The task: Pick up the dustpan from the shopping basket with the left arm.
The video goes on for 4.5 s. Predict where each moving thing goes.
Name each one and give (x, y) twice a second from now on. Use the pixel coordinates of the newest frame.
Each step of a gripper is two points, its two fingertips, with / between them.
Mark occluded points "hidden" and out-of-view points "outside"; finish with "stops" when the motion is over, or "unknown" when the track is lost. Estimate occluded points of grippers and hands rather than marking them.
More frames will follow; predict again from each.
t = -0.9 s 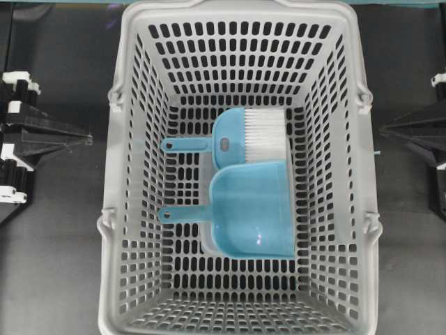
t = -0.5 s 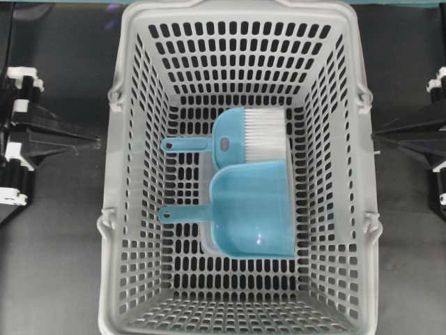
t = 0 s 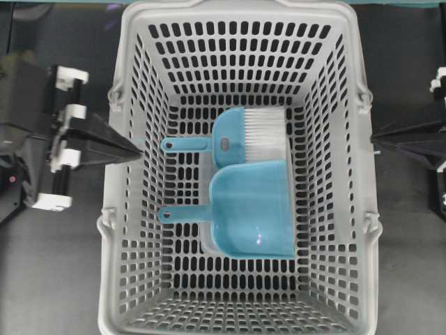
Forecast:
blue plastic dustpan: (238, 211) (238, 211) (238, 211) (238, 211) (240, 203) (243, 187) (247, 172) (247, 173) (246, 174) (245, 177)
robot's left gripper: (144, 155)/(144, 160) (174, 153)/(172, 180) (198, 168)/(195, 222) (201, 190)/(198, 237) (207, 203)/(205, 222) (199, 175)/(198, 197) (203, 167)/(202, 190) stops
robot's right gripper: (383, 150)/(382, 139) (388, 176)/(383, 115) (391, 175)/(385, 114) (390, 175)/(384, 115) (390, 180)/(383, 121) (397, 181)/(389, 121) stops

